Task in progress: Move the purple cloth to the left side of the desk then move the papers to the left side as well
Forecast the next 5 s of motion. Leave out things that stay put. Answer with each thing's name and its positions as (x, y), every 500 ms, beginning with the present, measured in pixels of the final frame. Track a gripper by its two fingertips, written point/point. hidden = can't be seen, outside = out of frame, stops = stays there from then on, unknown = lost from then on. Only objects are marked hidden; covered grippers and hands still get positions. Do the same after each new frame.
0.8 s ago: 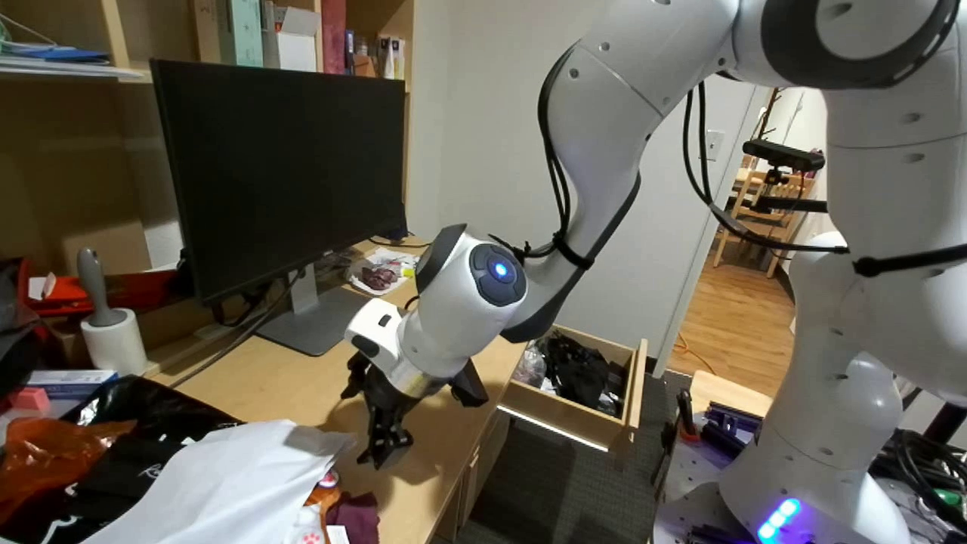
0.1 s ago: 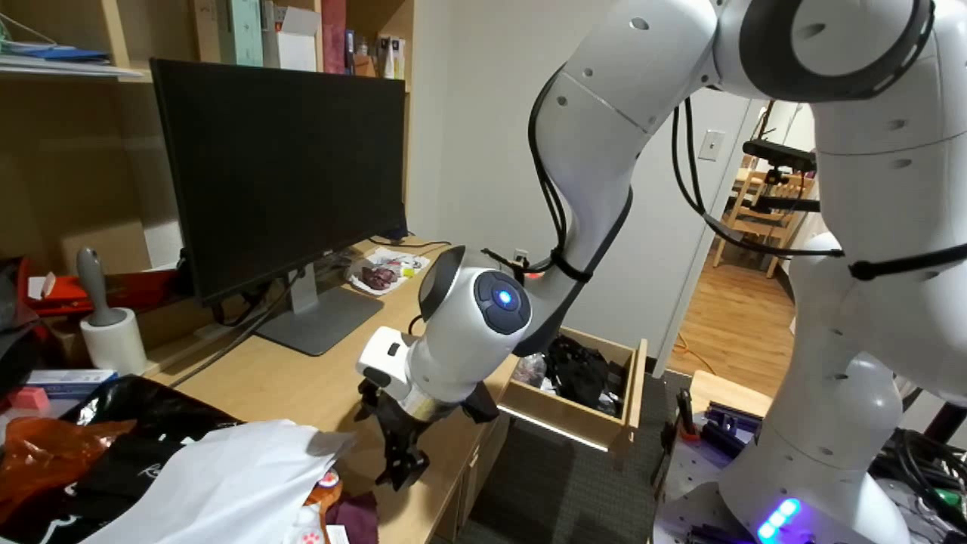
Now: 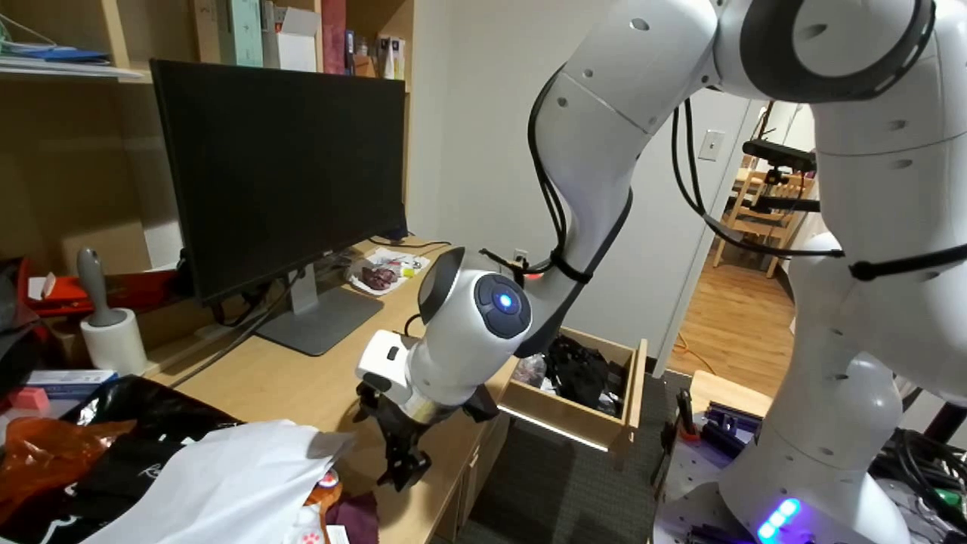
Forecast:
white paper sheet: (225, 487) (224, 487) (224, 486) (216, 485) (199, 479) (143, 465) (98, 459) (87, 474) (84, 484) (102, 482) (113, 484)
gripper: (360, 421)/(381, 477) (336, 432)/(372, 483) (296, 406)/(336, 450) (294, 422)/(313, 446) (289, 408)/(291, 411) (260, 365)/(260, 371) (224, 343)/(222, 348) (194, 380)/(193, 385) (172, 430)/(170, 436) (201, 430)/(195, 465) (243, 405)/(243, 466)

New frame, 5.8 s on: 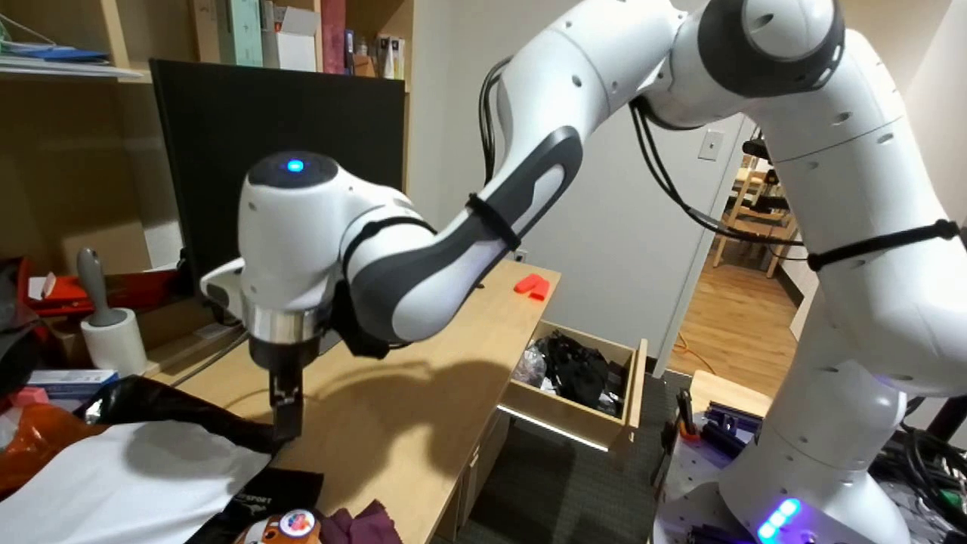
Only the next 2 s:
gripper: (282, 380)/(284, 436) (332, 276)/(326, 314) (399, 252)/(394, 276) (480, 239)/(471, 253) (500, 231)/(490, 245)

